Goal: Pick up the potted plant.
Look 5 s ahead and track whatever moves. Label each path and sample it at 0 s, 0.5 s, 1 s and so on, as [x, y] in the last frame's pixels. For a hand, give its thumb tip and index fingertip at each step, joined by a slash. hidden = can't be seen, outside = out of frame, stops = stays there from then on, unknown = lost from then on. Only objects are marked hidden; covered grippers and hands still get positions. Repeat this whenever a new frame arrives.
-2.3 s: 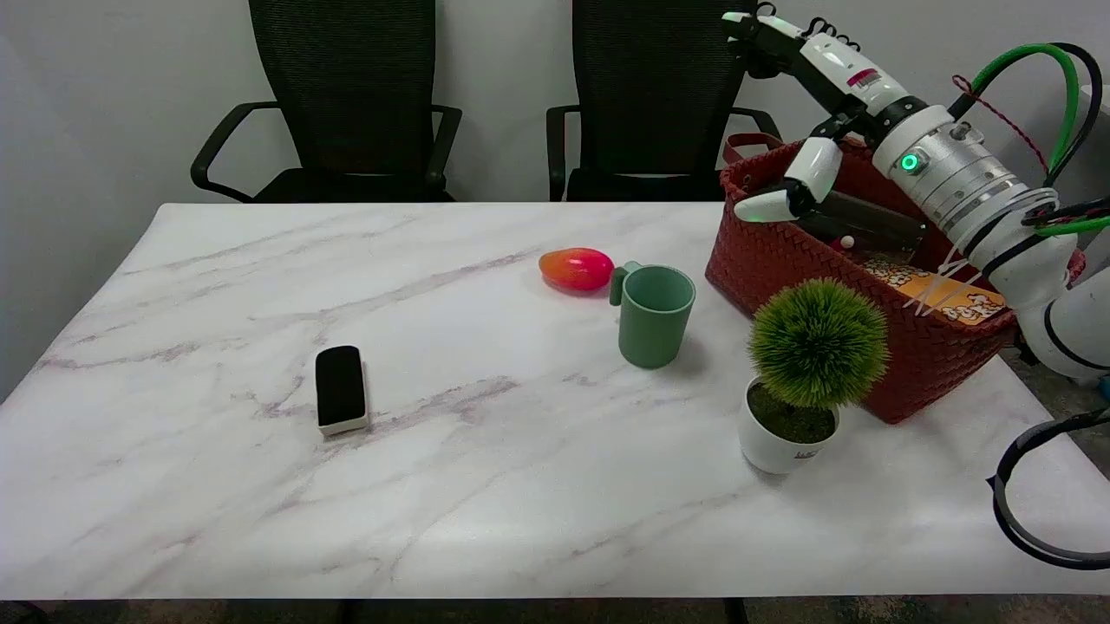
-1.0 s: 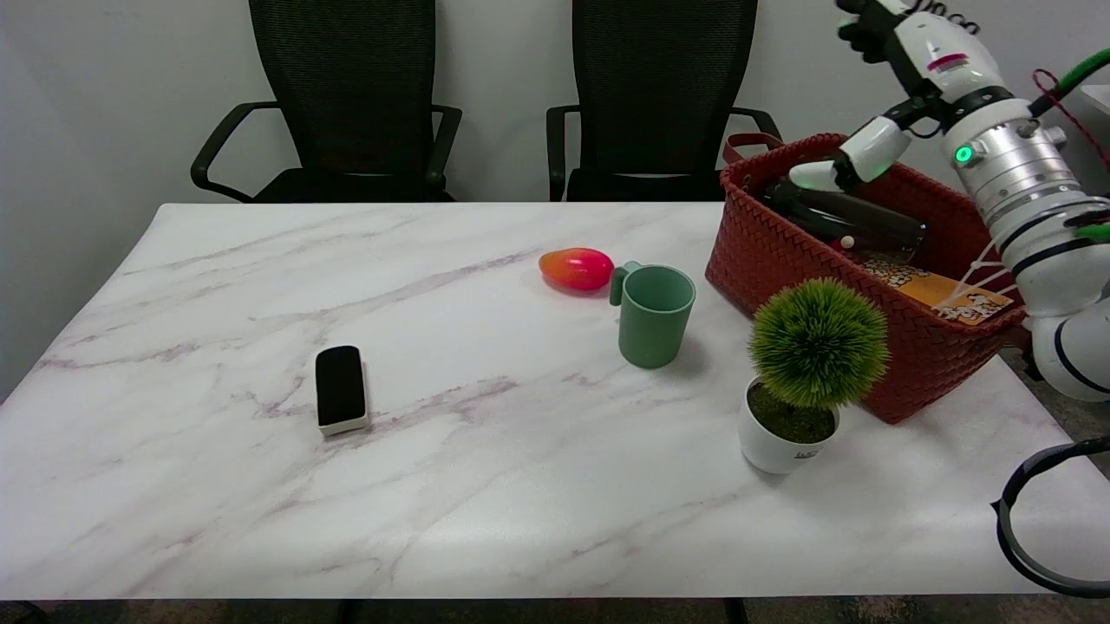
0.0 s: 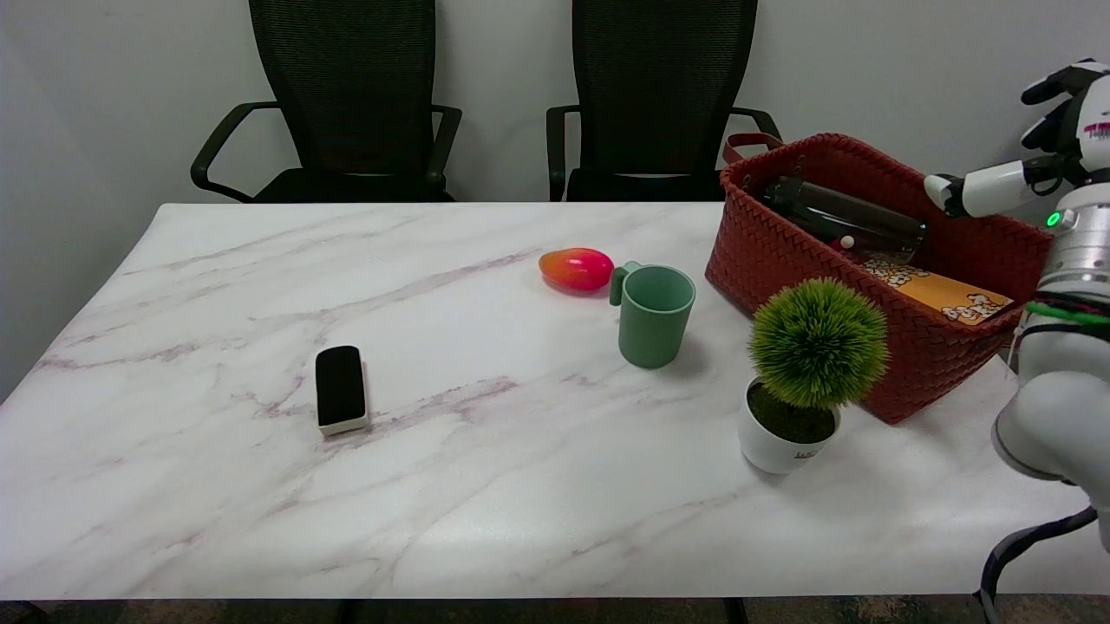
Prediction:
right robot hand: [928, 182]/[1023, 97] [950, 198]/[1058, 128] [961, 226]/[1067, 173] [964, 253]/[1065, 213] [966, 298]/[1051, 266] [961, 349]/[1036, 316] [951, 392]/[1017, 342] [936, 427]/[1007, 358] [914, 451]/[1015, 369] [912, 458]/[947, 402] [883, 437]/[911, 383]

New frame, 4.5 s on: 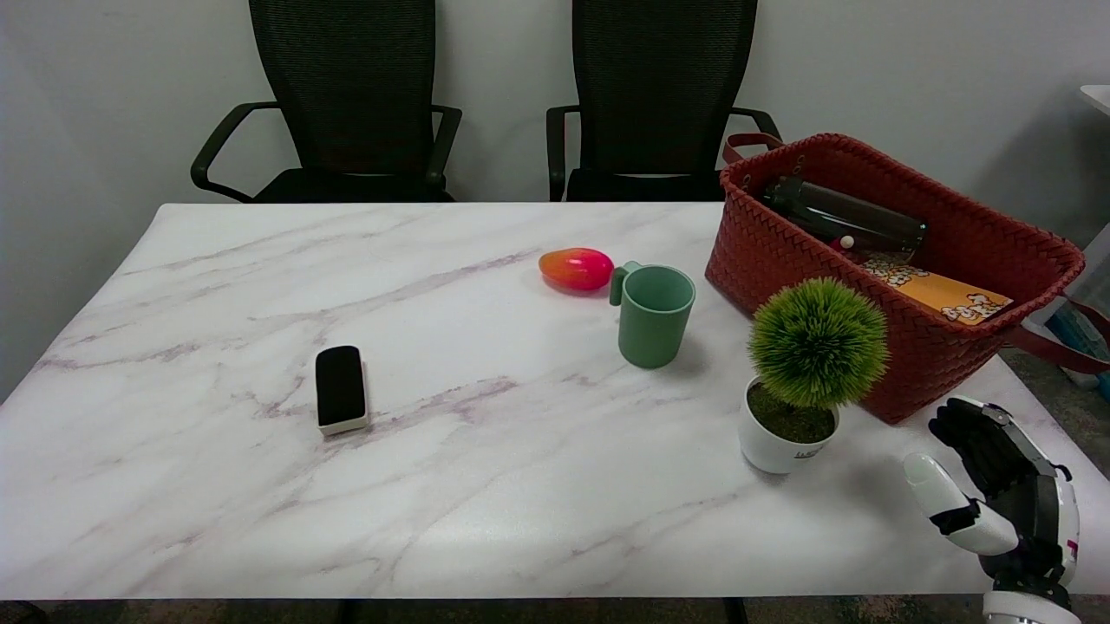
right robot hand: [912, 458]/[947, 402] [883, 437]/[911, 383] [863, 438]/[883, 374] [839, 440]/[867, 369] [816, 443]/[855, 365] [798, 449]/[843, 365] [776, 452]/[830, 370] [758, 452]/[819, 372] [748, 448]/[813, 370] [750, 450]/[814, 372] [761, 456]/[825, 375]

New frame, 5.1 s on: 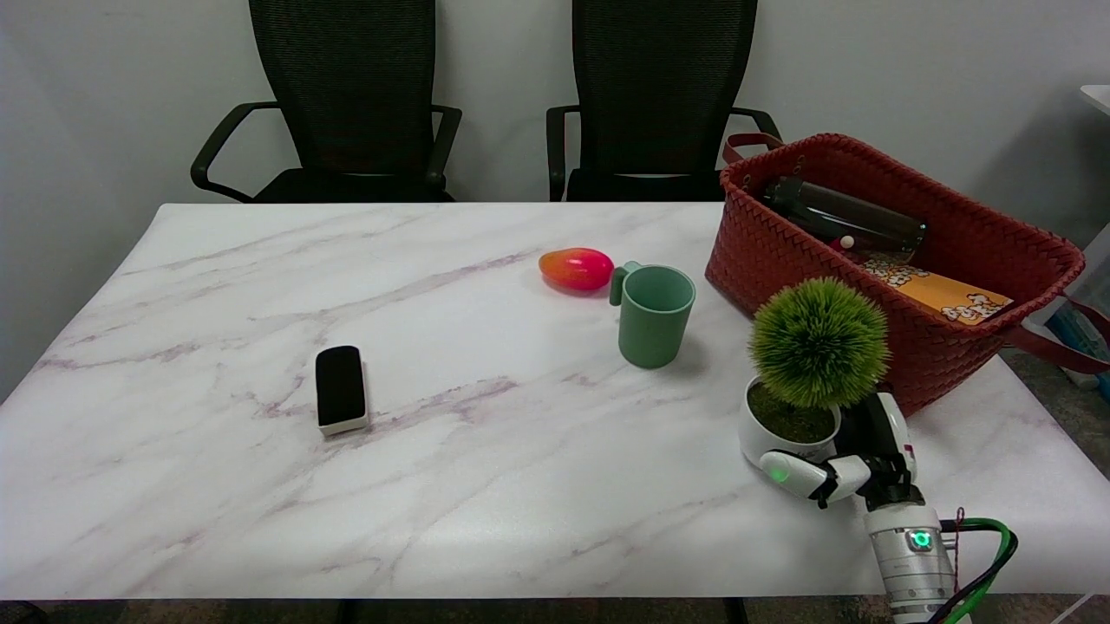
green plant in white pot: [808, 373] [808, 373] [808, 373] [808, 373] [808, 373] [808, 373] [808, 371] [809, 364] [809, 358] [803, 354] [793, 338]
right robot hand: [763, 458]/[827, 376] [769, 460]/[837, 373] [772, 465]/[848, 365] [774, 466]/[850, 364] [778, 463]/[851, 363] [769, 463]/[838, 369] [754, 448]/[823, 374] [750, 437]/[817, 372] [750, 432]/[814, 369] [746, 433]/[810, 365] [737, 423]/[801, 350]

